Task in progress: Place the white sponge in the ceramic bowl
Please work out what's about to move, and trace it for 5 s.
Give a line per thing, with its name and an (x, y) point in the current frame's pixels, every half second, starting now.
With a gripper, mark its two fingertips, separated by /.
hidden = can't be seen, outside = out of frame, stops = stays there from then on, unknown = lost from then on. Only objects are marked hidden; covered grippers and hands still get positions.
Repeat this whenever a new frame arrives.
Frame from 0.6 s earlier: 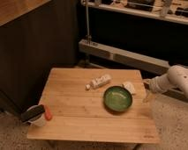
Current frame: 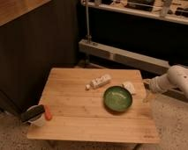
robot's right gripper: (143, 100)/(142, 82) (143, 100)/(142, 82) (143, 100)/(142, 82) (141, 99)/(139, 82) (138, 99)/(136, 82) (137, 100)/(134, 83) (136, 101)/(132, 83) (134, 101)/(130, 84) (133, 102)/(128, 85) (132, 103)/(127, 87) (132, 104)/(126, 88)

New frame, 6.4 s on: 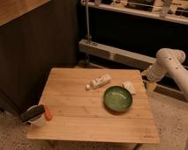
white sponge: (129, 88) (129, 88) (129, 88) (129, 88) (129, 88) (129, 88) (129, 88) (126, 89) (124, 90) (121, 91) (118, 92)
green ceramic bowl: (118, 99) (118, 99) (118, 99) (118, 99) (118, 99) (116, 99) (115, 98) (112, 99) (110, 101) (108, 102) (105, 104)
robot's right gripper: (146, 92)/(141, 76) (148, 91)/(142, 75) (143, 90)/(137, 75) (136, 95)/(129, 80) (133, 96)/(126, 81) (132, 97)/(125, 82) (131, 97)/(125, 84) (129, 95)/(125, 86) (126, 91)/(124, 87) (124, 91)/(123, 89) (119, 92)/(118, 90)

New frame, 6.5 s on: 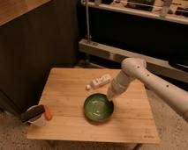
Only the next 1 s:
white sponge: (111, 95) (105, 102) (100, 106)
robot's right gripper: (109, 98)/(107, 96) (106, 104)/(103, 101) (108, 111)/(97, 100)

